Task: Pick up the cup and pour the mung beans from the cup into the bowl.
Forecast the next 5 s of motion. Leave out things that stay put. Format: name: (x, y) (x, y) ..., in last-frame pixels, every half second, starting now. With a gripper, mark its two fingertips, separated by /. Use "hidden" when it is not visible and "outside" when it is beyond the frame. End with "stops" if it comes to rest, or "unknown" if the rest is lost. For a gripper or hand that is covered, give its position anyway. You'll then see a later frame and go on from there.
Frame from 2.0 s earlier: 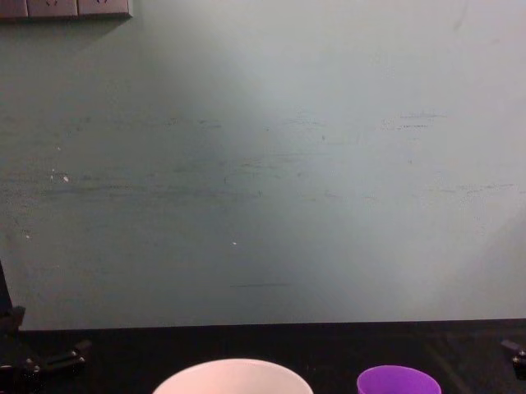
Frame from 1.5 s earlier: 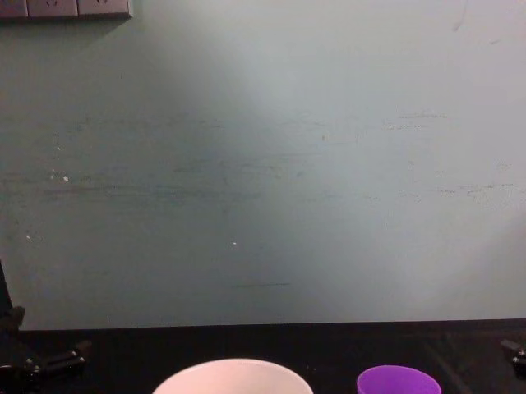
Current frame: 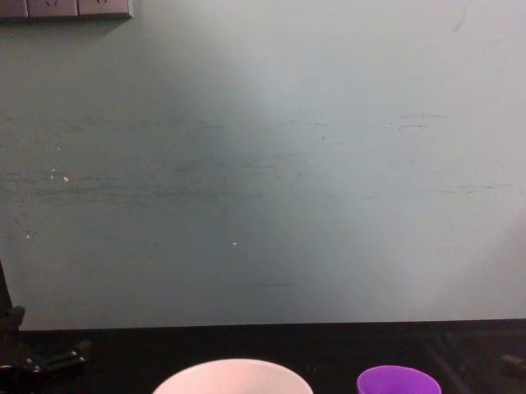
purple plastic cup: (399, 387) (398, 388) (399, 390) (401, 392) (398, 391) (392, 390) (391, 390) (382, 387) (392, 356) (393, 322) (393, 316)
right gripper: (505, 361)/(524, 344) (503, 377)/(524, 359) (501, 386)/(524, 368) outside outside (353, 392)/(407, 392) (350, 392)/(400, 392) (339, 392)/(387, 392) (347, 358)/(396, 342) (348, 318)/(398, 300) (348, 310)/(398, 293)

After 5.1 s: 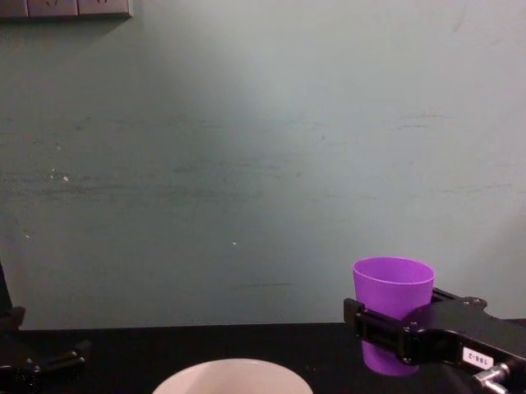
purple plastic cup: (393, 316) (393, 316) (393, 316) (393, 316) (393, 316) (393, 316) (393, 316) (393, 316) (372, 305) (352, 295) (327, 295)
right gripper: (348, 310)/(398, 293) (348, 310)/(398, 293) (348, 310)/(398, 293) (348, 310)/(398, 293) (348, 310)/(398, 293) (348, 310)/(398, 293) (348, 310)/(398, 293) (348, 310)/(398, 293) (330, 308)/(378, 282) (312, 306)/(357, 271) (293, 314)/(329, 270)

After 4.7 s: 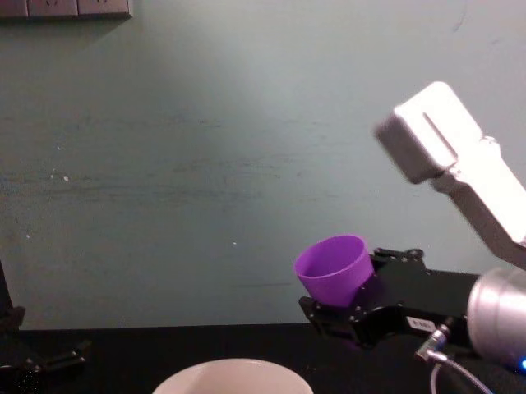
purple plastic cup: (344, 291) (316, 298) (288, 305) (271, 323) (271, 328) (274, 330) (275, 328) (273, 325) (270, 324) stops
right gripper: (305, 305)/(349, 267) (285, 320)/(315, 272) (265, 335)/(281, 277) (254, 359)/(259, 294) (256, 360)/(253, 296) (262, 361)/(254, 298) (266, 360)/(254, 299) (265, 358)/(251, 298) (264, 356)/(248, 296) stops

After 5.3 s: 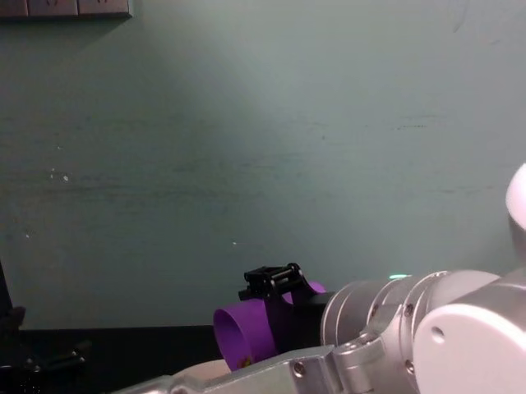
purple plastic cup: (266, 325) (265, 329) (265, 330) (266, 332) (266, 334) (267, 331) (267, 323) (268, 314) (295, 284) (335, 273) (368, 283)
mung beans: (245, 363) (242, 371) (244, 376) hidden hidden hidden hidden hidden hidden hidden hidden
right gripper: (264, 355)/(244, 295) (265, 359)/(242, 299) (265, 360)/(242, 300) (268, 360)/(242, 301) (271, 361)/(241, 302) (273, 358)/(239, 301) (274, 349)/(235, 295) (275, 340)/(231, 289) (287, 306)/(275, 246) (309, 290)/(338, 240) (331, 300)/(377, 258)

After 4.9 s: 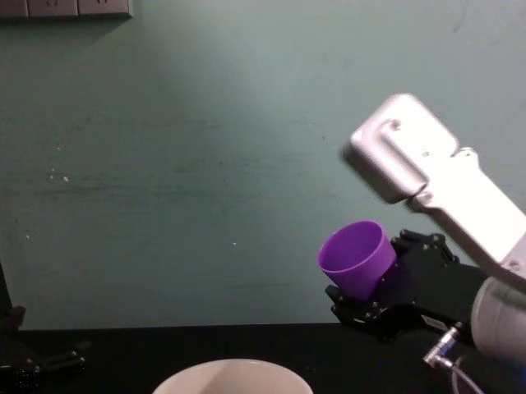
purple plastic cup: (367, 275) (371, 314) (376, 352) (370, 364) (367, 375) (372, 379) stops
right gripper: (330, 293)/(376, 250) (335, 327)/(382, 290) (340, 361)/(389, 330) (333, 376)/(381, 347) (327, 385)/(375, 359) (326, 376)/(381, 345) (342, 338)/(402, 313) (390, 316)/(452, 298) (431, 322)/(494, 308) (441, 341)/(508, 323) (443, 341)/(510, 323)

